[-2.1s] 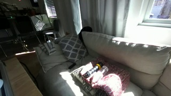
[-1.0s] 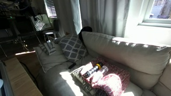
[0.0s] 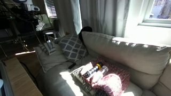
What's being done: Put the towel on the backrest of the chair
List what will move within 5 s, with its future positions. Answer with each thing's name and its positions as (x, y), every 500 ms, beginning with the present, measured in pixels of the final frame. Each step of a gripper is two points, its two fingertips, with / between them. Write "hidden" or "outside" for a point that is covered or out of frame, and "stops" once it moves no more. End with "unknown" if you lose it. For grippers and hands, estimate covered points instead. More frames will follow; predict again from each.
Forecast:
gripper: (36, 28)/(27, 26) (40, 34)/(31, 32) (43, 41)/(35, 39) (45, 42)/(37, 41) (49, 43)/(42, 41) (49, 44)/(43, 43) (49, 46)/(44, 44) (49, 45)/(47, 45) (52, 43)/(49, 42) (51, 42)/(51, 42) (57, 37)/(57, 37)

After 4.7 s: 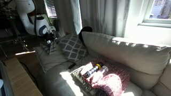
grey and white striped towel: (49, 47) (51, 45) (54, 44) (63, 39) (75, 35) (79, 32) (84, 30) (87, 29) (88, 30) (91, 31) (93, 35)
gripper: (53, 41)/(53, 41) (60, 35)/(60, 35) (60, 34)/(60, 34) (70, 26)/(69, 26) (75, 20)/(75, 20) (75, 20)/(74, 20) (83, 14)/(83, 14) (85, 11)/(84, 11) (92, 16)/(92, 16) (99, 18)/(99, 18) (101, 20)/(98, 21)

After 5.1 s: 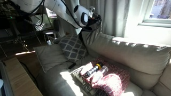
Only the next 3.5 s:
gripper: (101, 20)/(98, 21) (104, 20)/(98, 23) (102, 23)/(96, 26) (102, 23)/(96, 25) (99, 23)/(92, 23) (97, 21)/(90, 20) (94, 19)/(86, 17) (93, 19)/(85, 17)

